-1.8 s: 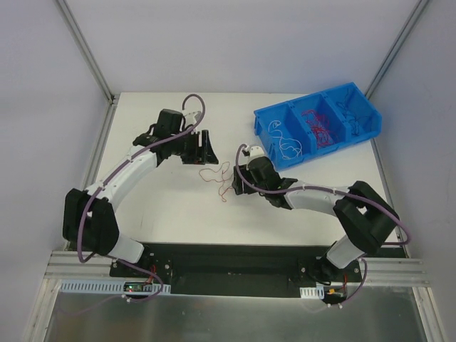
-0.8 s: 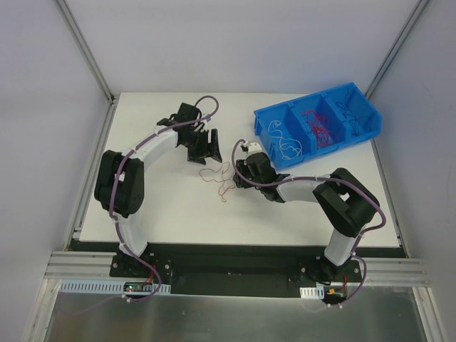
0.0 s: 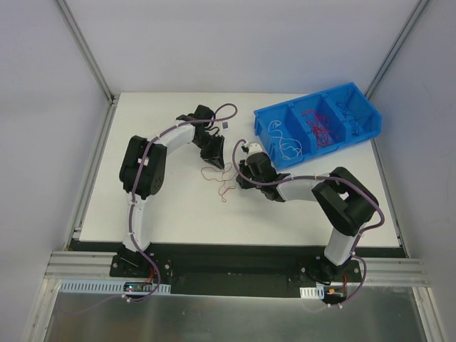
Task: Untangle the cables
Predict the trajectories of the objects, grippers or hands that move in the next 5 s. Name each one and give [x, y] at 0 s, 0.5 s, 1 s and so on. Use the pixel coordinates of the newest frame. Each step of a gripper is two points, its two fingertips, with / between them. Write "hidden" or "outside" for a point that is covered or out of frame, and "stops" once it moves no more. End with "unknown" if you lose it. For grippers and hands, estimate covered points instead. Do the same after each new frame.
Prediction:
red cable: [219, 179] [219, 179] [219, 179] [218, 178] [188, 147] [194, 139] [207, 153] [212, 158] stops
robot's left gripper: [222, 167]/[224, 167] [199, 134]/[205, 134] [218, 167]/[232, 165] [222, 167]/[223, 167] [176, 120]/[177, 120] [197, 122]/[198, 122] [212, 139]/[212, 139] [215, 142]/[216, 142] stops
robot's right gripper: [237, 179]/[238, 179] [238, 179]/[238, 179] [238, 179]/[238, 179] [239, 178]/[239, 178] [241, 178]/[241, 178] [231, 174]/[248, 169] [211, 187]/[226, 184] [207, 178]/[220, 180] [214, 179]/[229, 183] [215, 182]/[233, 186] [212, 182]/[226, 185]

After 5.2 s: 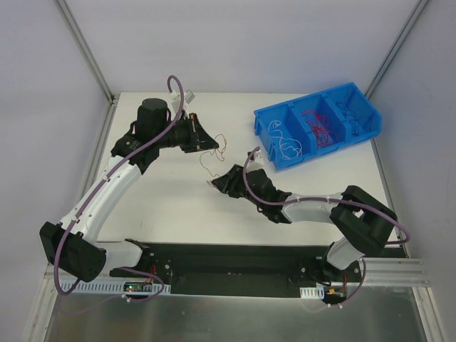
red cable: [214, 158] [222, 158] [278, 137] [317, 116] [319, 126] stops
white cable: [239, 180] [239, 180] [239, 180] [239, 180] [239, 180] [239, 180] [239, 180] [239, 180] [237, 180] [246, 177] [251, 160]
robot's left gripper: [218, 144]/[219, 144] [222, 147]/[223, 147] [216, 150]/[231, 147] [217, 151]/[232, 148] [218, 153]/[233, 149] [218, 153]/[233, 149] [219, 153]/[233, 150] [223, 157]/[234, 153] [228, 157]/[234, 156] [243, 167]/[252, 167] [254, 174]/[258, 176]
robot's right gripper: [213, 181]/[219, 183] [227, 172]/[227, 172] [284, 133]/[284, 133] [342, 110]/[342, 110] [326, 119]/[327, 119] [311, 120]/[327, 124] [243, 172]/[256, 171] [240, 177]/[244, 177] [241, 172]/[241, 172] [257, 165]/[257, 165] [258, 147]/[258, 147]

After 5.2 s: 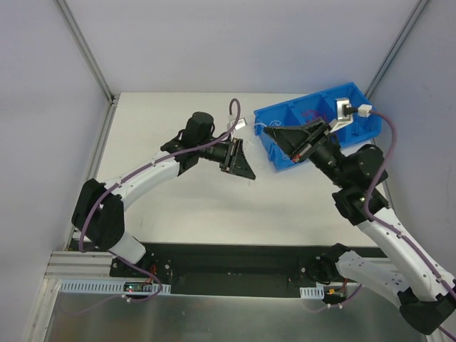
white cable: [252, 150] [251, 148] [250, 145] [255, 145] [259, 141] [265, 125] [280, 108] [311, 104] [308, 98] [307, 103] [295, 115]
robot's left gripper: [254, 174]/[256, 175] [243, 164]/[250, 165] [249, 162]/[251, 165] [253, 166]/[253, 166] [250, 168]/[252, 168] [224, 157]/[234, 150] [215, 156]/[226, 146] [206, 155]/[218, 144] [209, 153]/[222, 145] stops
robot's right gripper: [265, 127]/[265, 127] [272, 115]/[272, 115] [274, 108]/[274, 108] [277, 105]/[277, 105] [294, 92]/[294, 92] [319, 75]/[319, 75] [338, 56]/[338, 56] [346, 53]/[346, 53] [334, 56]/[334, 56] [321, 69]/[321, 69] [319, 70]/[319, 70]

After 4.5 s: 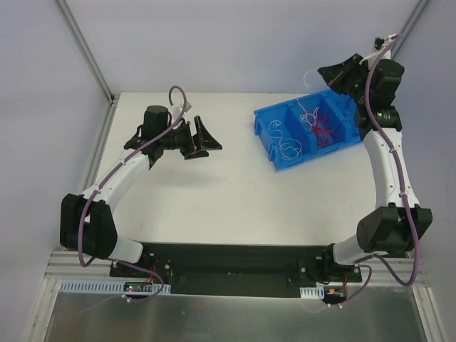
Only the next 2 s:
white cable: [309, 104] [294, 115] [281, 129] [281, 135] [282, 137]
robot's left gripper: [209, 152]/[222, 145] [209, 152]/[221, 145] [209, 152]/[221, 145] [209, 151]/[222, 145] [217, 154]/[232, 153]
robot's right gripper: [321, 69]/[321, 69] [318, 70]/[318, 70] [290, 103]/[290, 103] [281, 129]/[293, 131] [271, 175]/[287, 173]

